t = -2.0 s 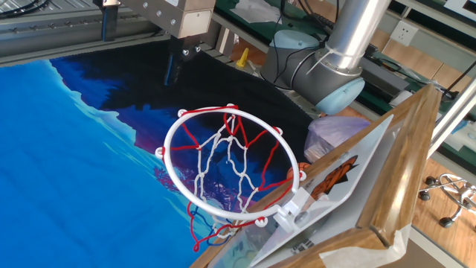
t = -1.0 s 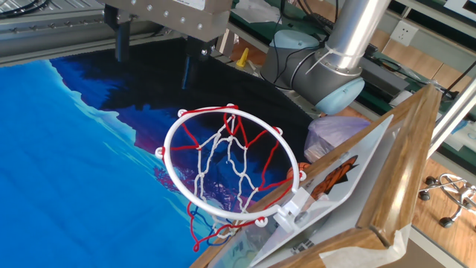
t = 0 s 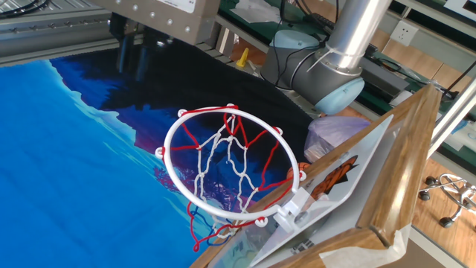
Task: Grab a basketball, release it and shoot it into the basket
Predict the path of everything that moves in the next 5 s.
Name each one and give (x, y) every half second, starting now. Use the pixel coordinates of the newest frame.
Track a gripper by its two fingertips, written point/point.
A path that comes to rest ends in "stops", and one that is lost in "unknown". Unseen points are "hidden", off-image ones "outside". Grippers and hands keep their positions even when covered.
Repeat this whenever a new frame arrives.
two-finger robot gripper: (122, 73)/(140, 80) (131, 69)/(138, 71) (167, 61)/(174, 63) (215, 76)/(221, 78) (239, 111)/(245, 113) (265, 129)/(271, 131) (273, 131)/(279, 133) (274, 133)/(280, 135) (282, 144)/(288, 147) (297, 165)/(304, 167) (298, 159)/(305, 161)

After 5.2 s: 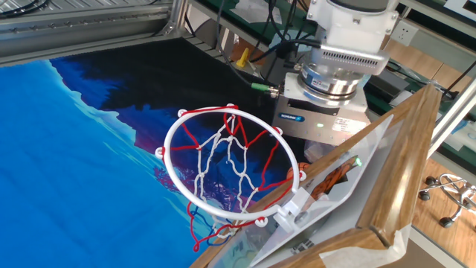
small orange basketball: (300, 176) (300, 176) (300, 176) (300, 176) (300, 176) (300, 176) (301, 175) (302, 175) (302, 167) (296, 142) (284, 111)
two-finger robot gripper: (298, 156)/(306, 158) (294, 162)/(308, 165) (291, 167)/(314, 172) (287, 172)/(316, 178) (286, 174)/(315, 181) (286, 174)/(314, 181) (287, 173)/(315, 181) (288, 172)/(316, 180) (288, 165)/(317, 174) (280, 140)/(312, 148) (266, 108)/(304, 117)

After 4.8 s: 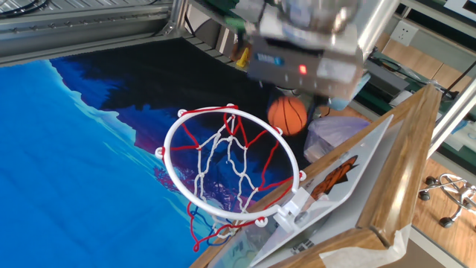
small orange basketball: (287, 115) (280, 104) (274, 100) (257, 95) (251, 87) (251, 71) (261, 64) (269, 77) (262, 98) (255, 118) (249, 116)
two-finger robot gripper: (269, 113)/(306, 121) (260, 101)/(301, 111) (253, 95)/(294, 108) (237, 88)/(277, 105) (230, 78)/(270, 98) (228, 61)/(272, 83) (234, 53)/(286, 79) (238, 64)/(298, 95) (230, 83)/(292, 115) (221, 103)/(286, 136) (215, 102)/(280, 134)

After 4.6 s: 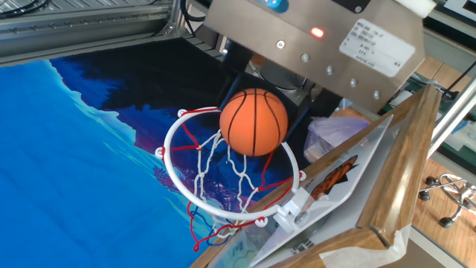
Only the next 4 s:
small orange basketball: (254, 122) (248, 115) (242, 107) (260, 157) (147, 162) (105, 80) (59, 65) (40, 39) (40, 44)
two-finger robot gripper: (219, 106)/(285, 140) (214, 101)/(279, 132) (209, 95)/(273, 124) (275, 134)/(351, 143) (279, 138)/(352, 141) (248, 105)/(300, 105) (202, 68)/(237, 74) (189, 61)/(208, 68) (198, 77)/(206, 80)

